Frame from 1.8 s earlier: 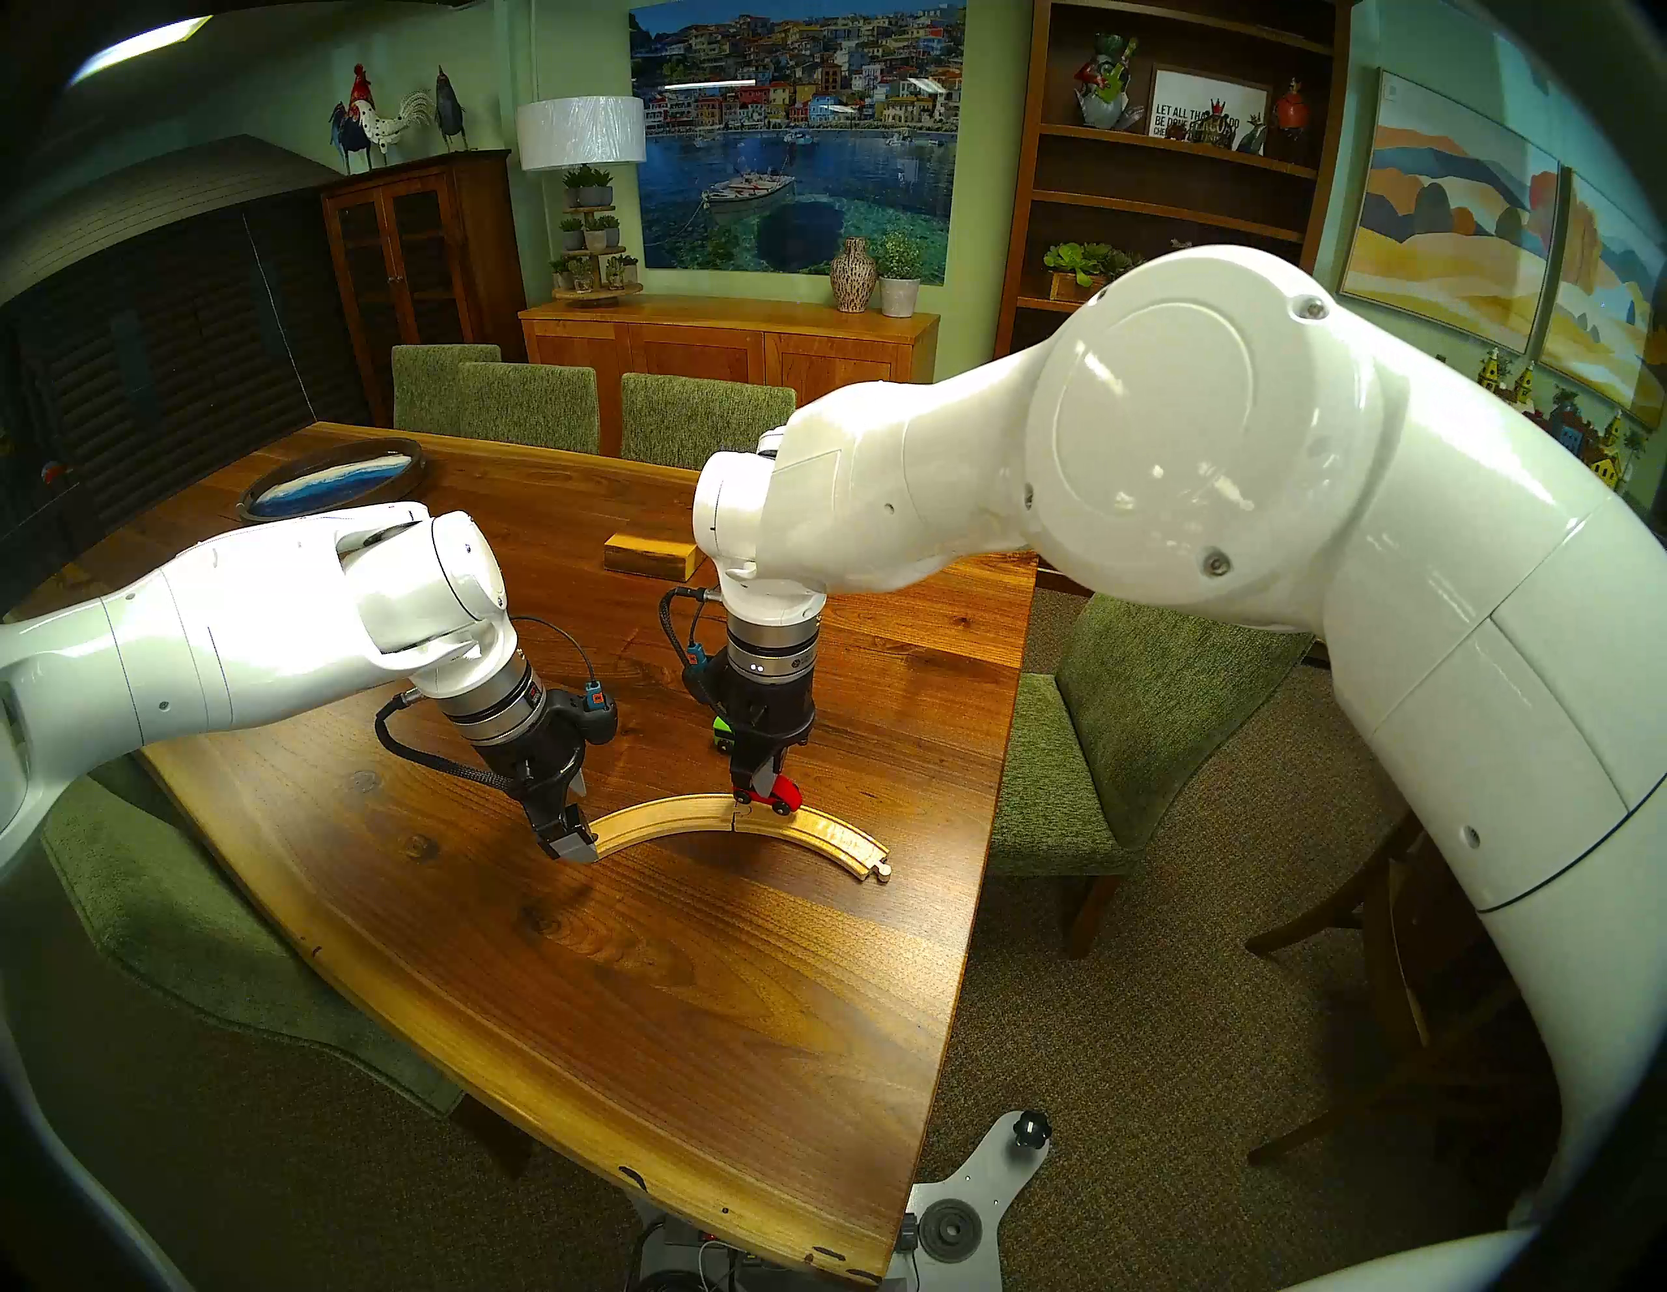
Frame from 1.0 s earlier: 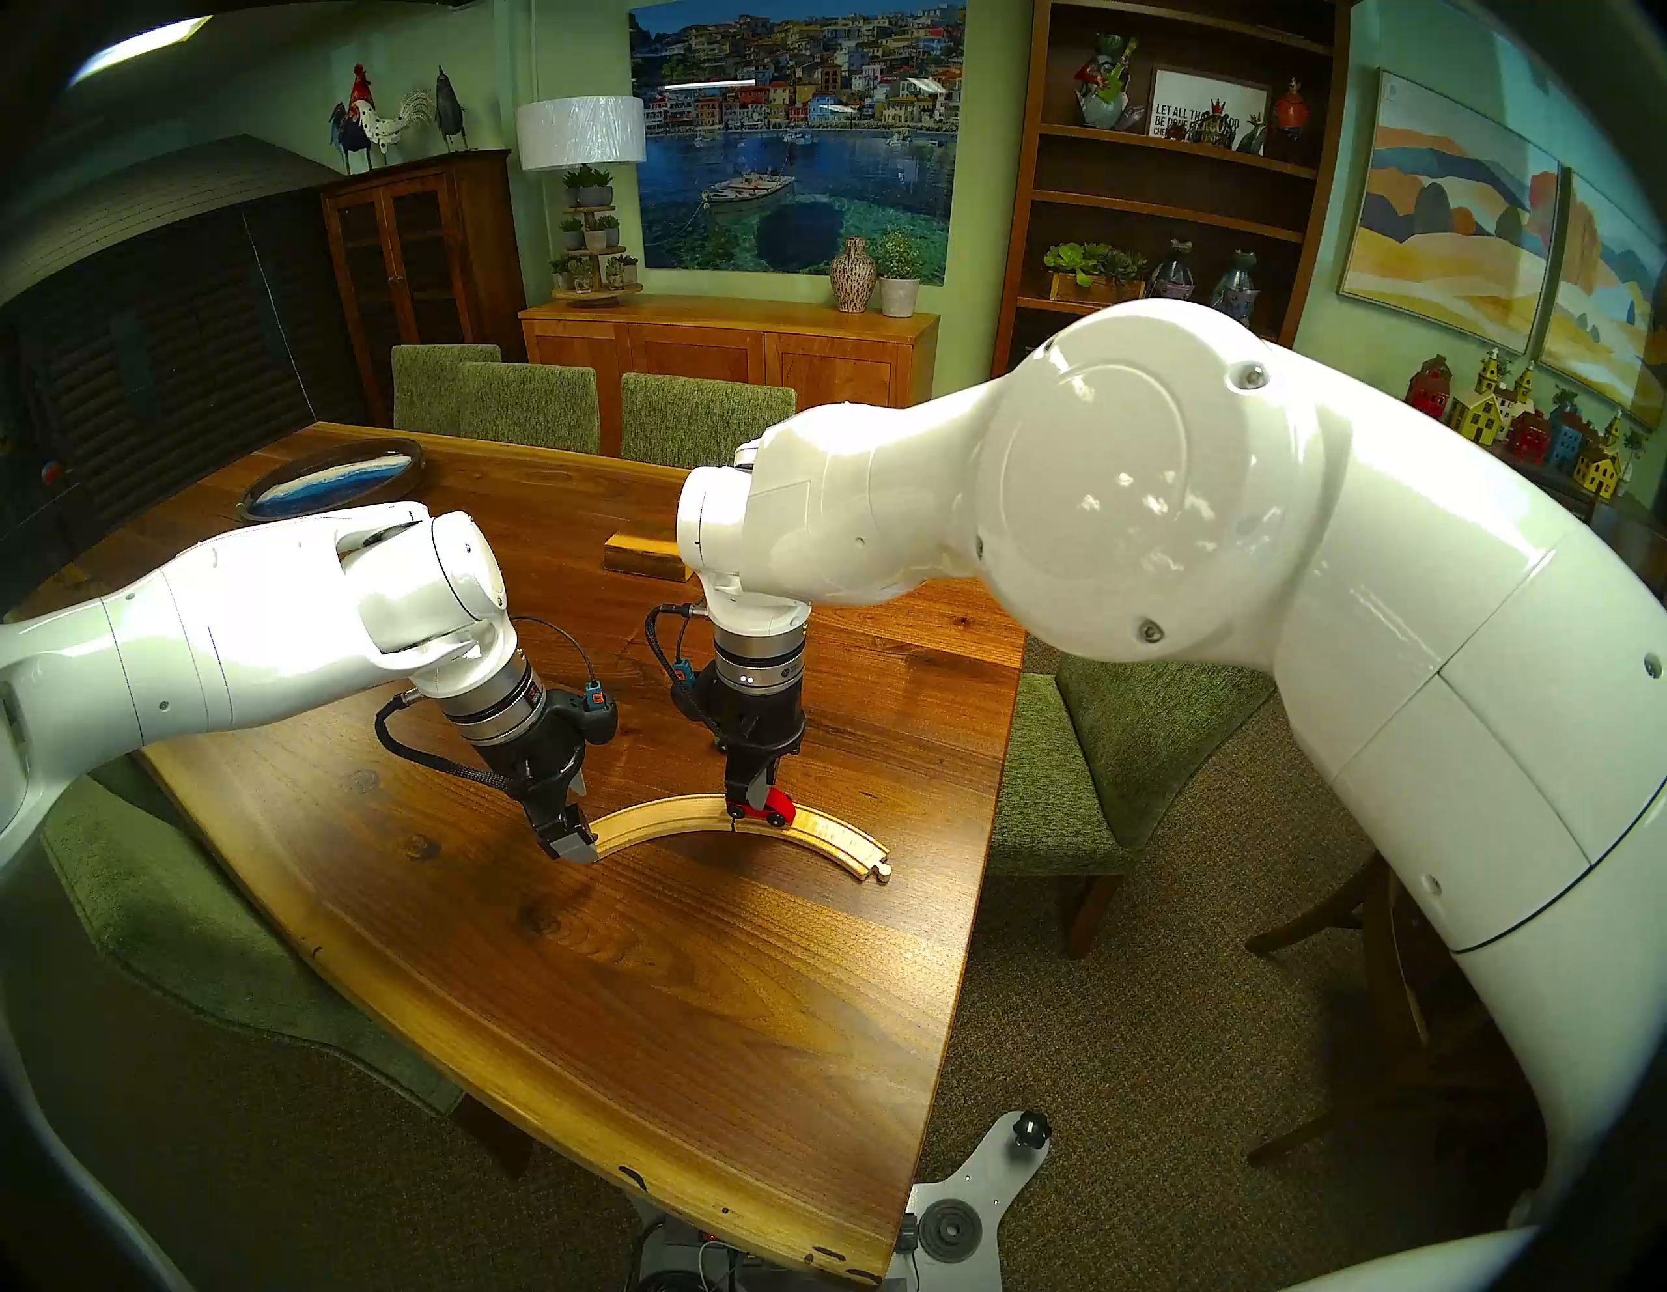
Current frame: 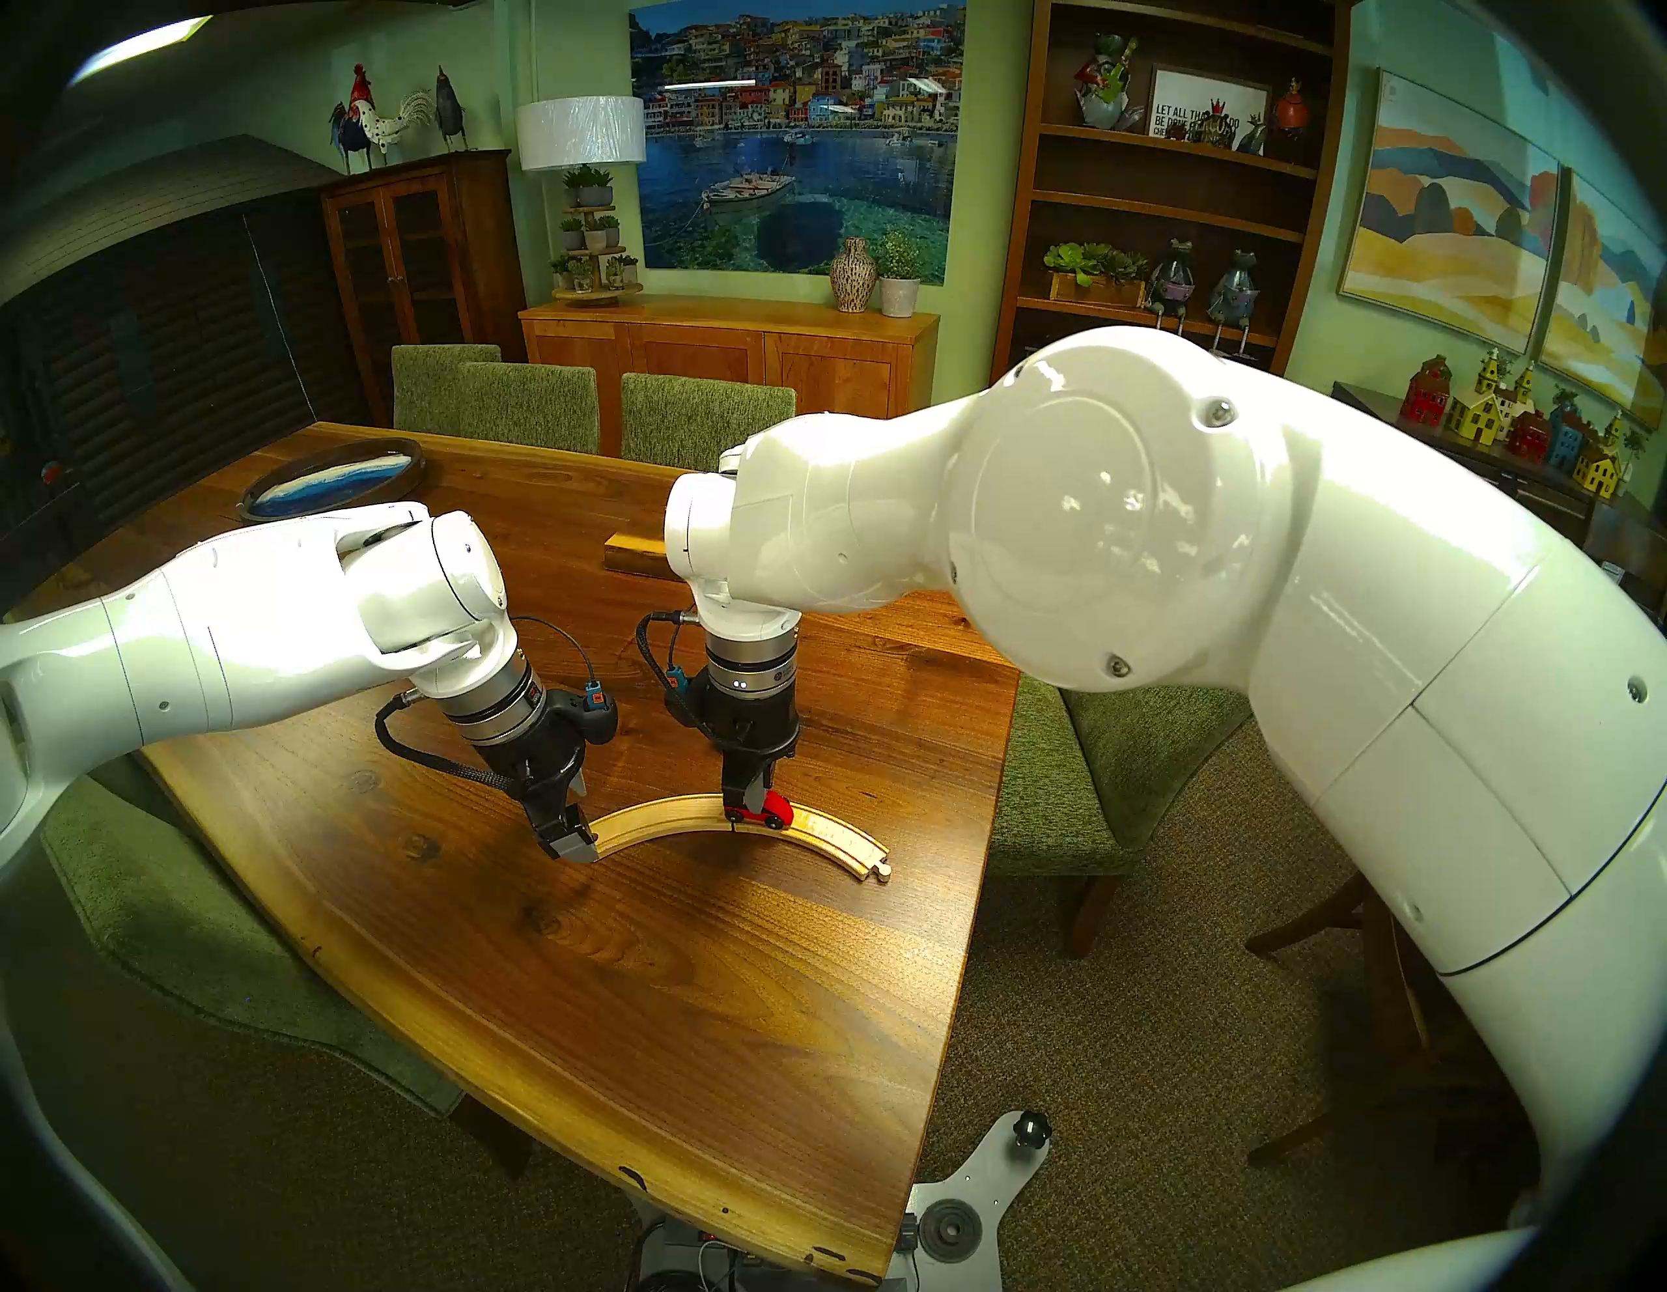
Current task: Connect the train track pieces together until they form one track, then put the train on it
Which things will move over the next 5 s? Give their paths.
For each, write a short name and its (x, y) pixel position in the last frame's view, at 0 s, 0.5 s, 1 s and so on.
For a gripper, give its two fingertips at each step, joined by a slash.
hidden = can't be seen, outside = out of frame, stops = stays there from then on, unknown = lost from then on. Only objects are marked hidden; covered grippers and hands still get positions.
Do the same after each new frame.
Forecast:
robot's right gripper: (760, 776)/(758, 779) (761, 775)/(760, 779) (763, 769)/(762, 773) (762, 764)/(761, 768) (760, 772)/(759, 776) (763, 773)/(762, 776) (770, 751)/(758, 806) (788, 748)/(774, 807) (843, 737)/(825, 793) (870, 748)/(854, 806) (863, 732)/(846, 794)

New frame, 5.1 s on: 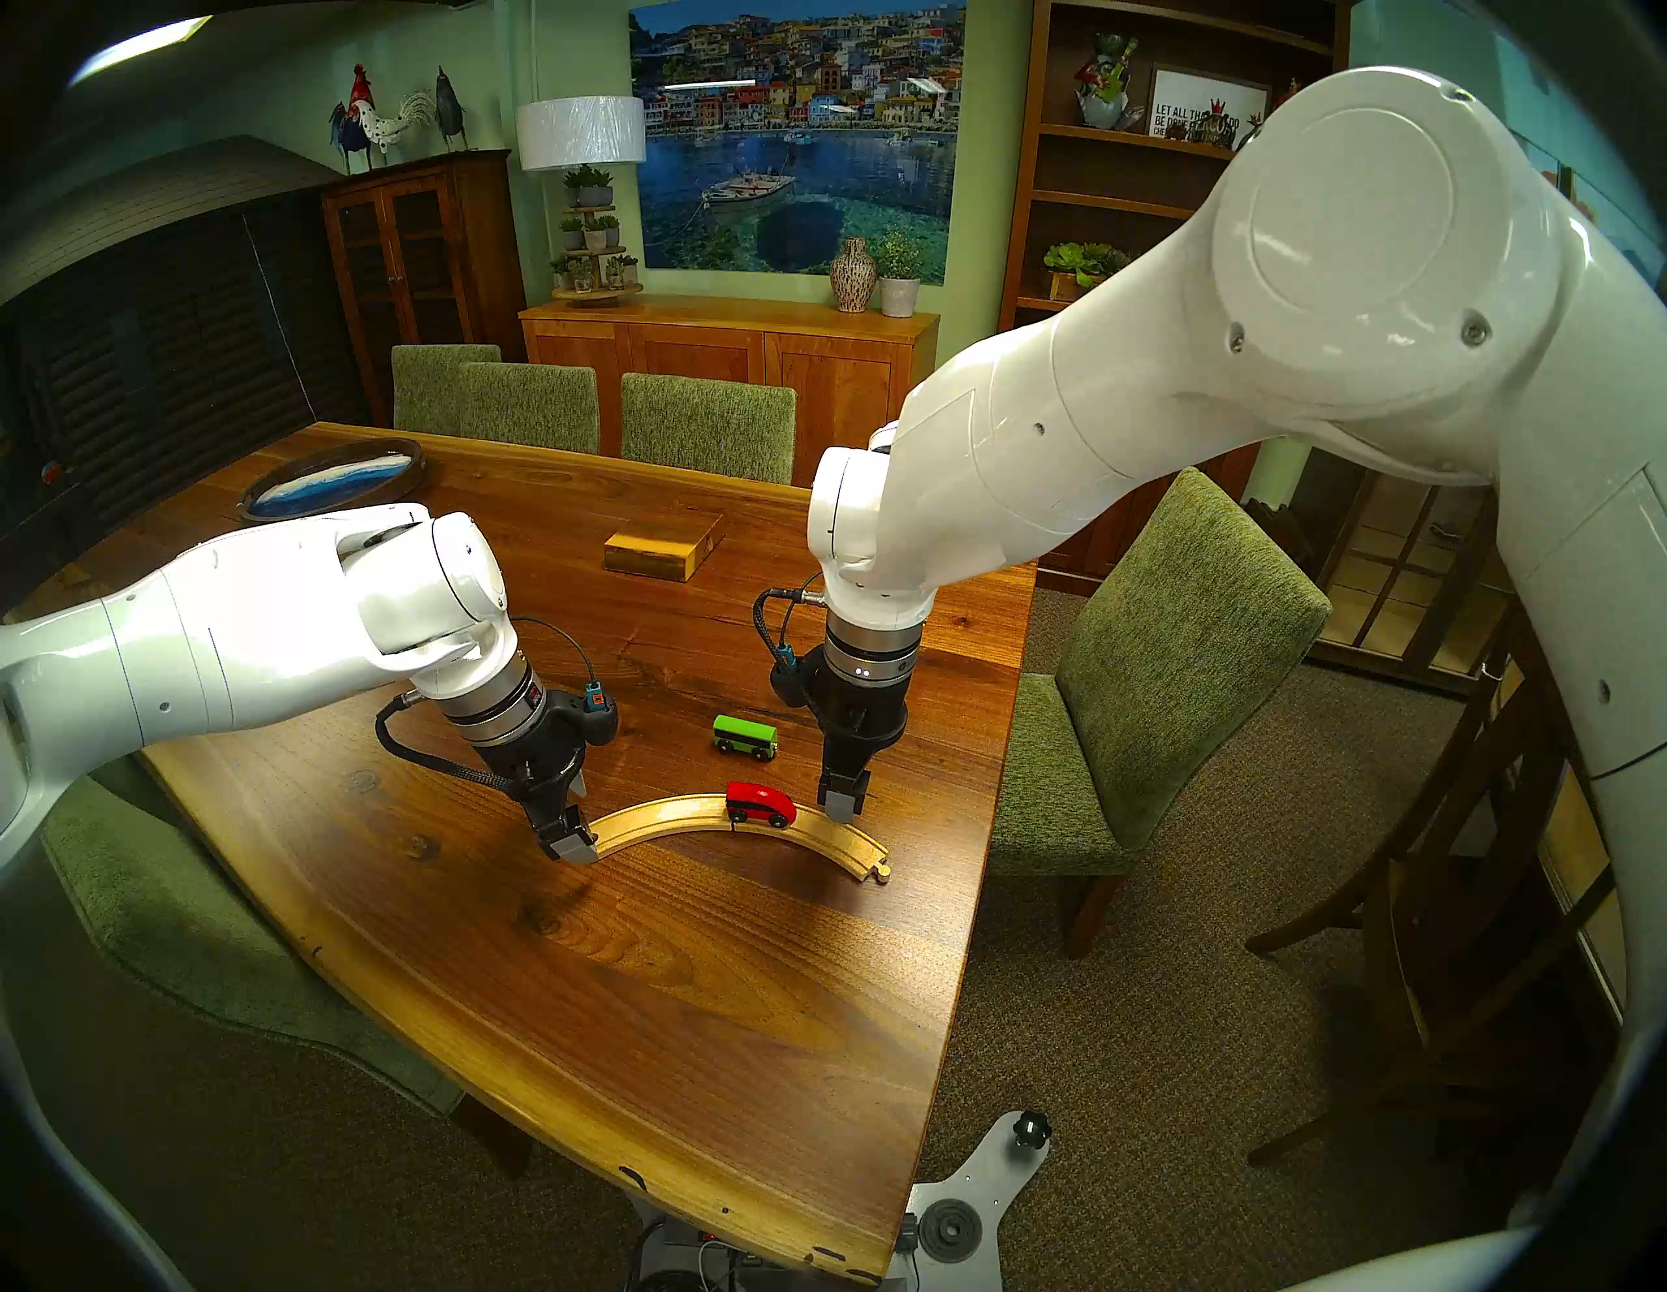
green toy train car: (745, 737) (745, 737) (745, 737) (745, 737) (745, 737) (745, 737) (745, 737) (745, 737) (721, 732) (696, 727) (672, 722)
robot's left gripper: (571, 774)/(581, 835) (571, 774)/(581, 835) (574, 763)/(584, 823) (612, 712)/(619, 769) (658, 677)/(660, 732) (696, 670)/(693, 724) (717, 676)/(710, 728) (738, 684)/(730, 729) (736, 703)/(735, 708) (710, 692)/(709, 697) (659, 687)/(657, 690)

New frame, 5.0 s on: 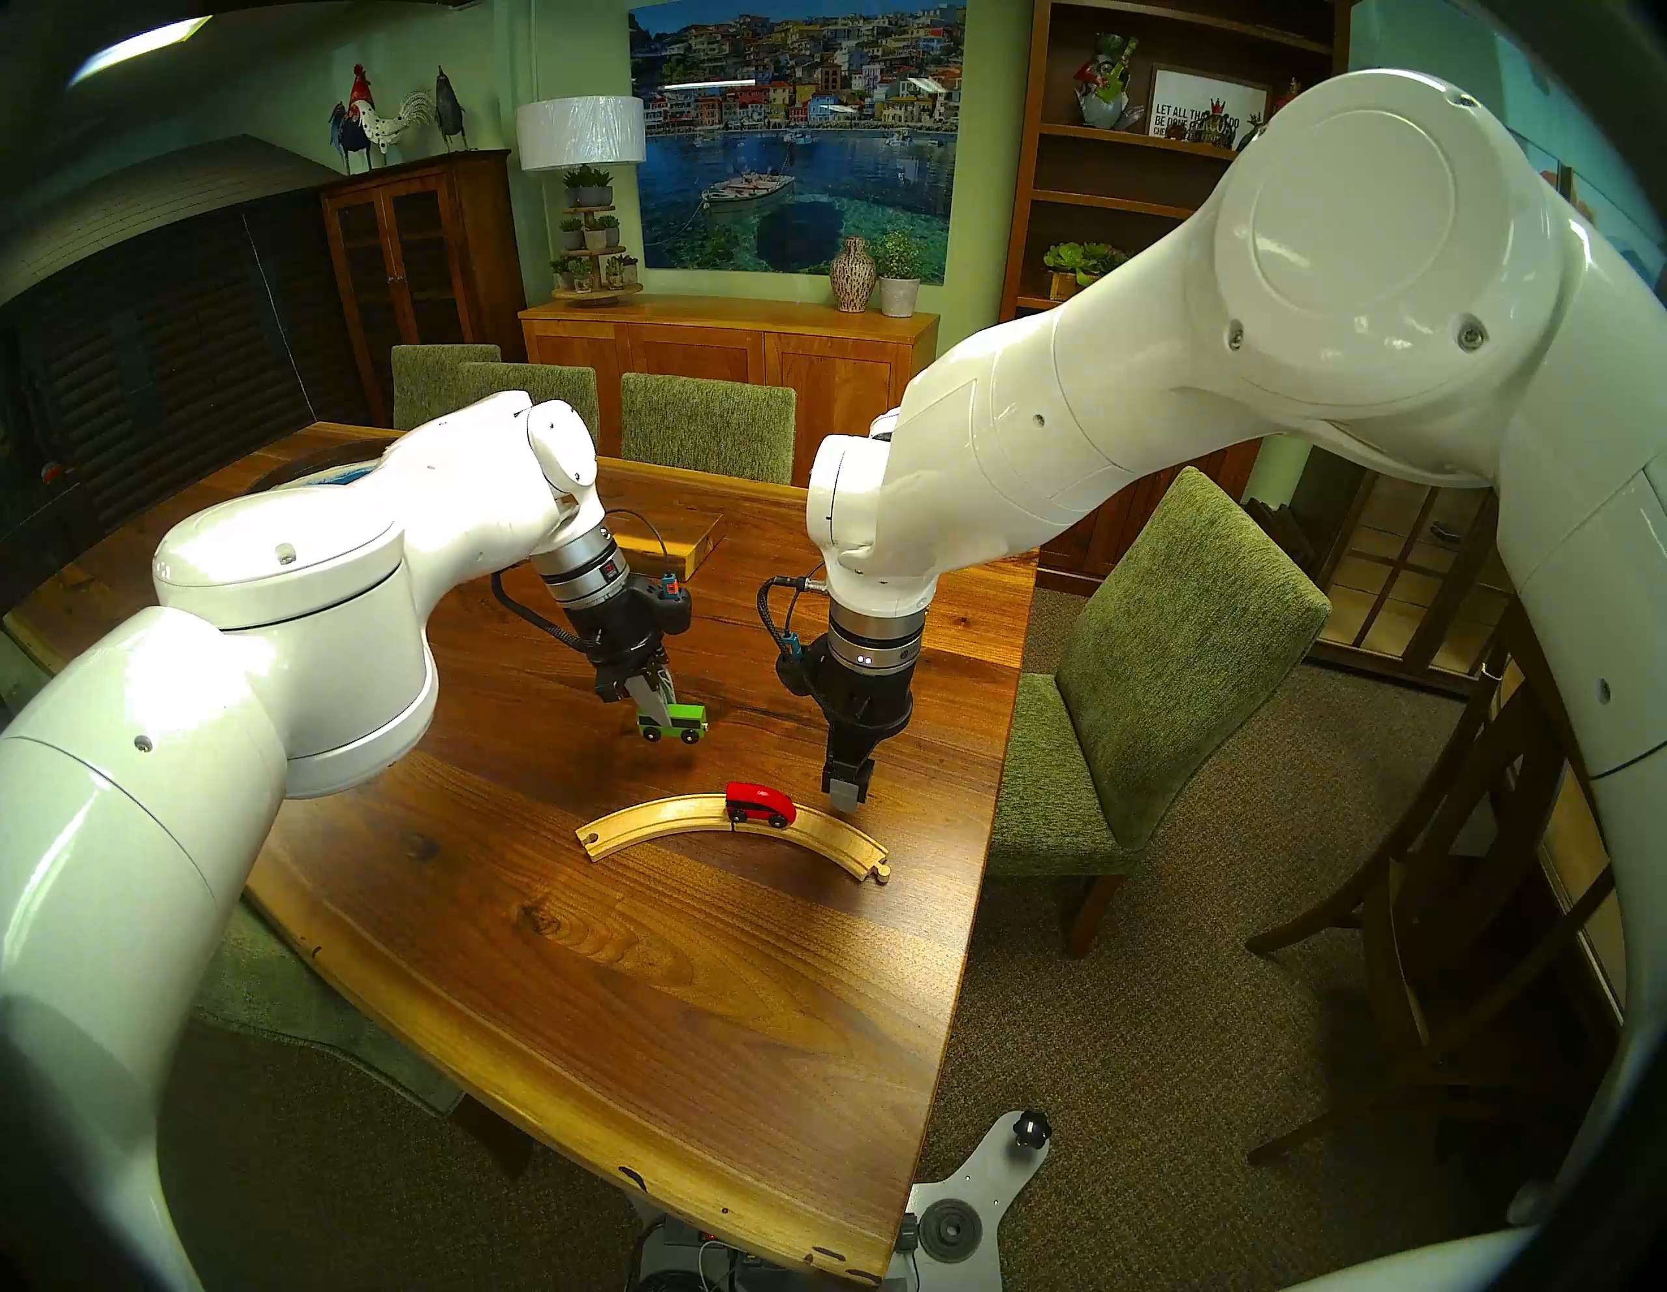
green toy train car: (672, 722) (653, 735) (649, 748) (651, 762) (650, 786) (644, 817) (637, 832) (637, 818) (624, 803) stops
robot's left gripper: (659, 687)/(657, 690) (636, 698)/(635, 701) (635, 714)/(634, 717) (637, 725)/(636, 729) (635, 749)/(633, 752) (627, 778)/(625, 781) (618, 791)/(616, 795) (622, 786)/(620, 790) (605, 769)/(605, 774) (609, 797)/(610, 802) (601, 779)/(603, 784)

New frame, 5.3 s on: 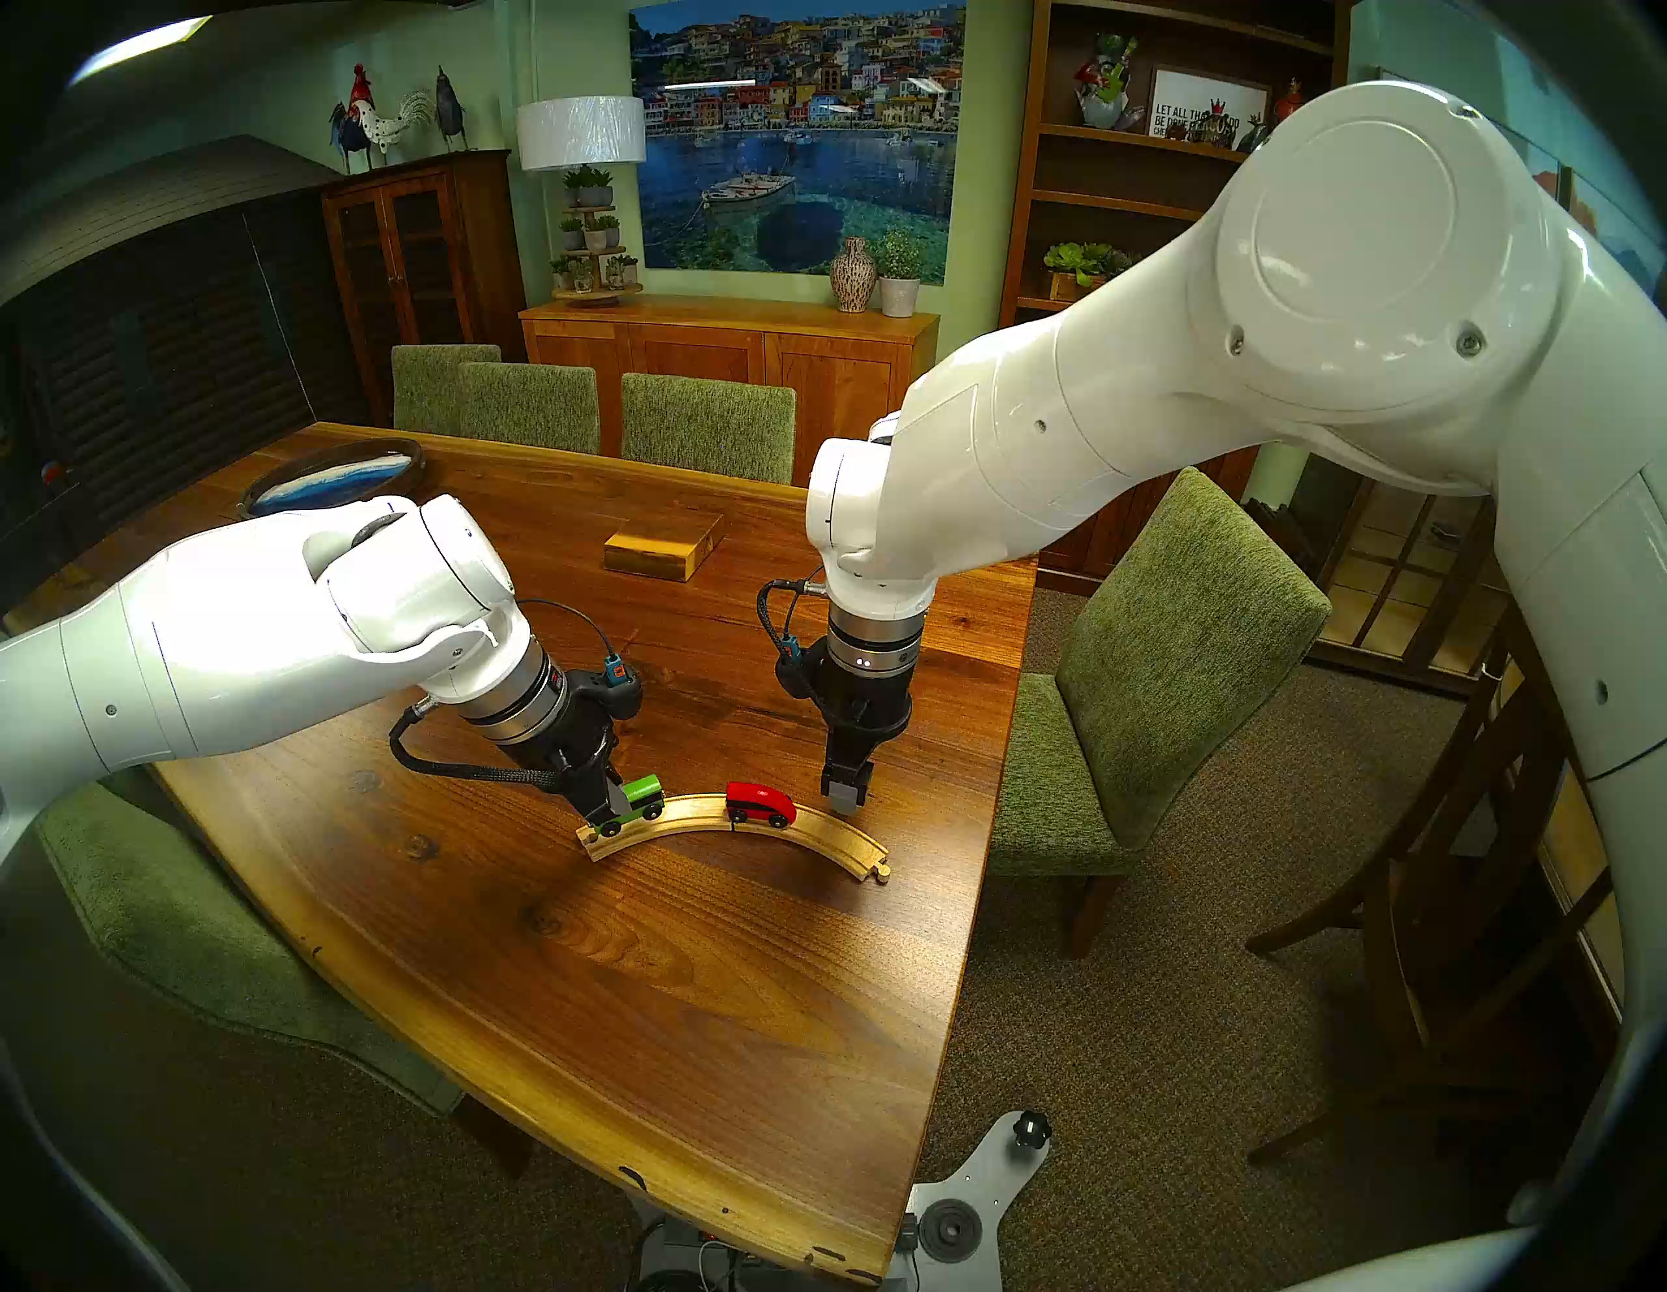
robot's left gripper: (606, 782)/(608, 787) (607, 787)/(610, 792) (606, 790)/(609, 794) (598, 793)/(600, 797) (595, 794)/(597, 798) (594, 791)/(602, 807) (586, 781)/(605, 819) (571, 769)/(600, 825) (550, 775)/(580, 835) (524, 791)/(550, 836) (541, 815)/(542, 818)

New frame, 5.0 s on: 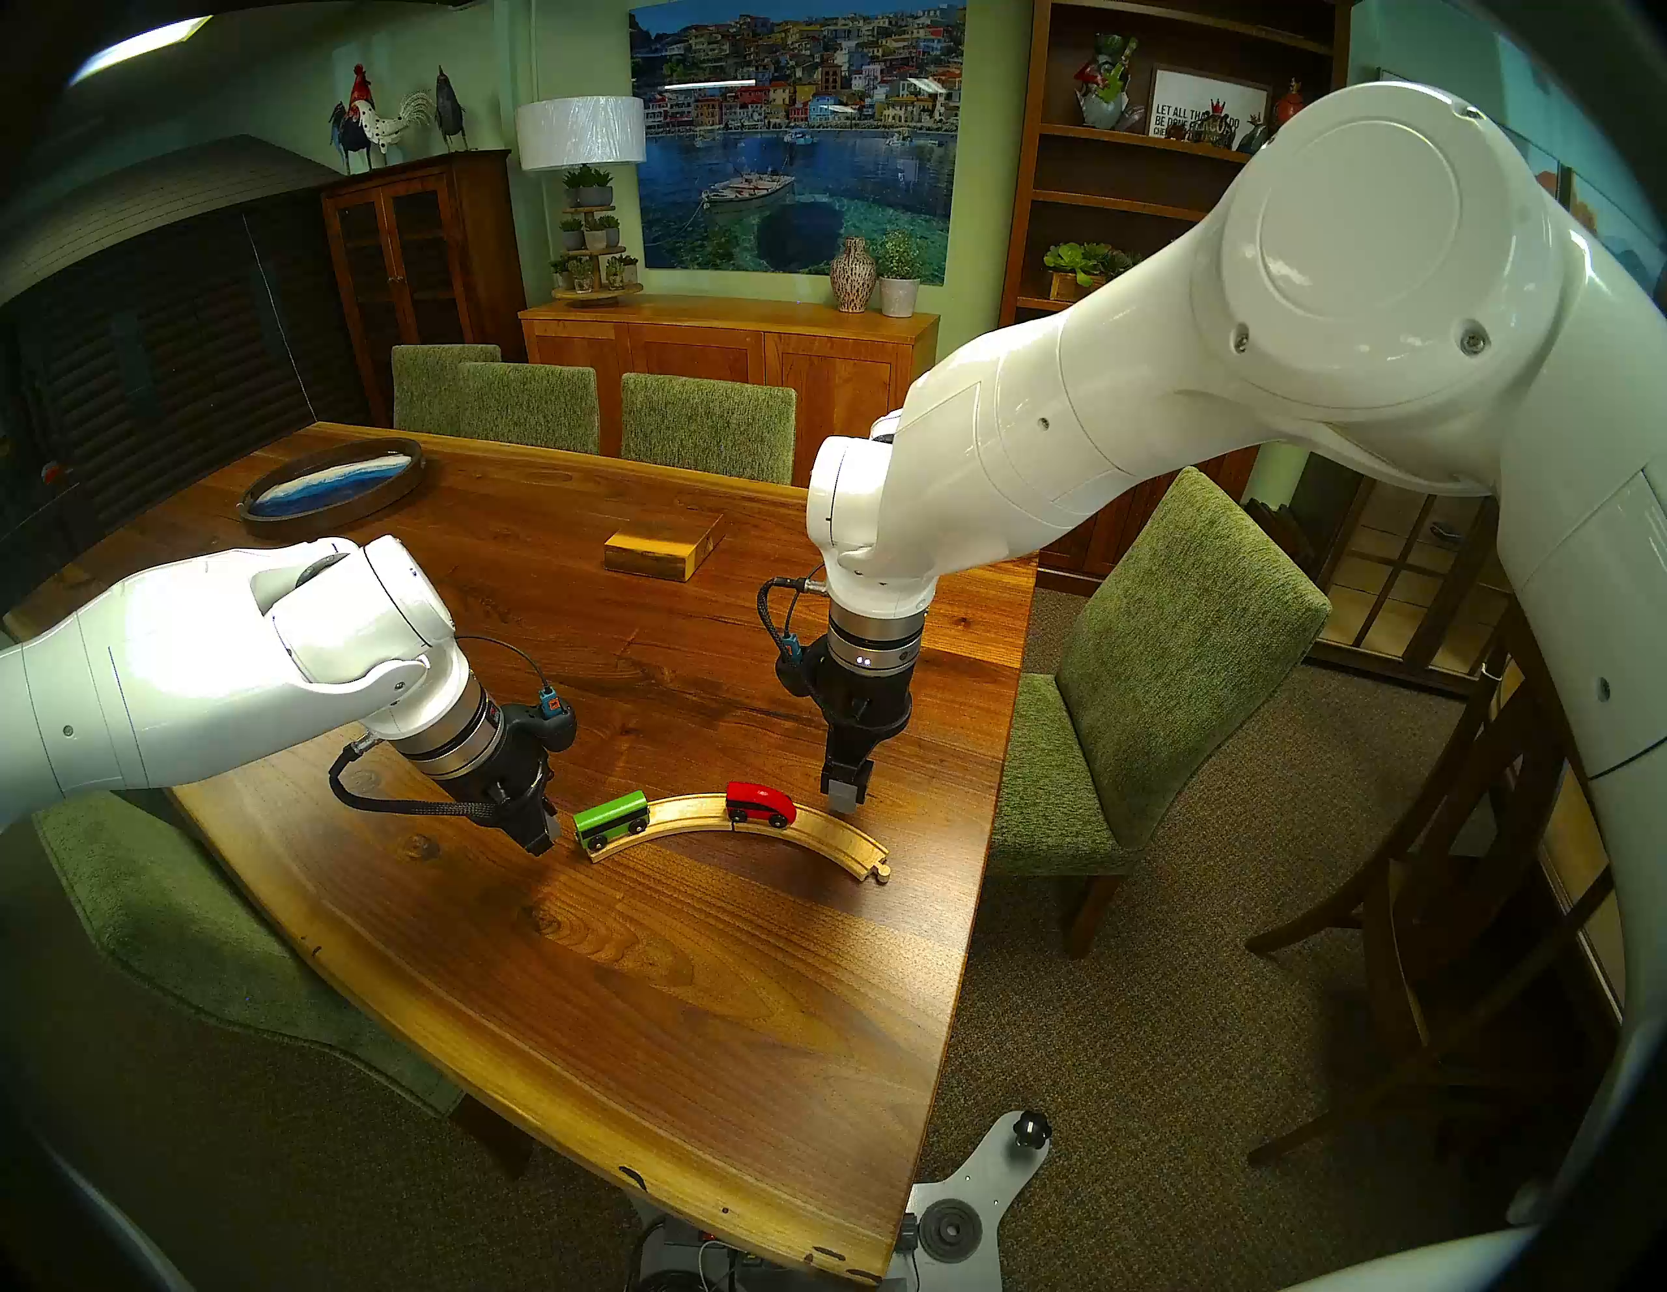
green toy train car: (612, 821) (612, 821) (627, 815) (644, 810) (662, 804) (677, 801) stops
robot's left gripper: (541, 815)/(542, 818) (553, 805)/(554, 807) (573, 800)/(574, 802) (588, 795)/(590, 798) (607, 788)/(608, 790) (622, 782)/(623, 784) (633, 779)/(634, 781) (621, 777)/(622, 779) (592, 770)/(593, 772) (554, 777)/(555, 779) (586, 770)/(587, 772)

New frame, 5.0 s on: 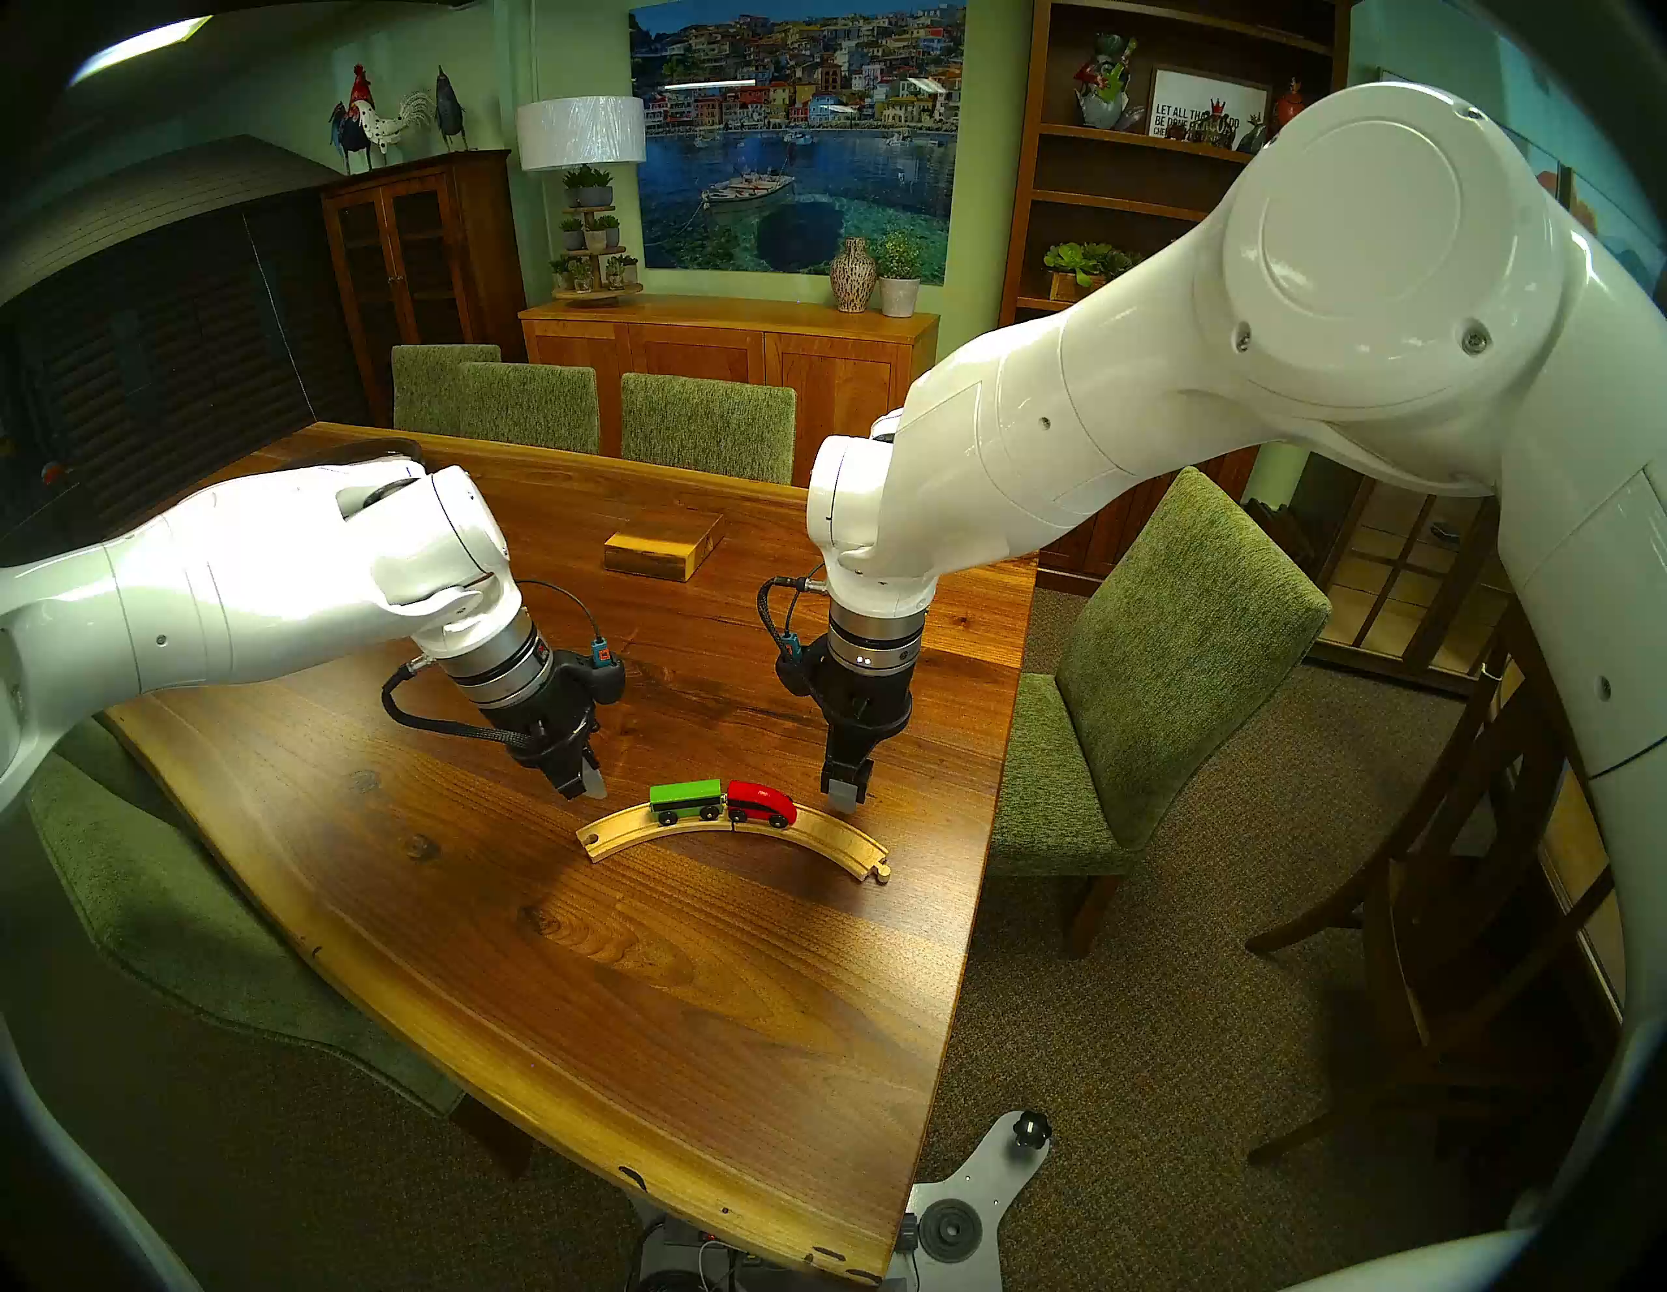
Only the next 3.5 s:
red toy train engine: (760, 805) (762, 805) (774, 807) (802, 815) (828, 826) stops
green toy train car: (685, 800) (687, 800) (701, 800) (729, 800) (758, 805) stops
robot's left gripper: (586, 770)/(587, 772) (621, 780)/(622, 782) (646, 778)/(647, 780) (679, 770)/(680, 772) (705, 778)/(706, 780) (650, 766)/(651, 768) (585, 737)/(598, 790) (545, 751)/(550, 812)

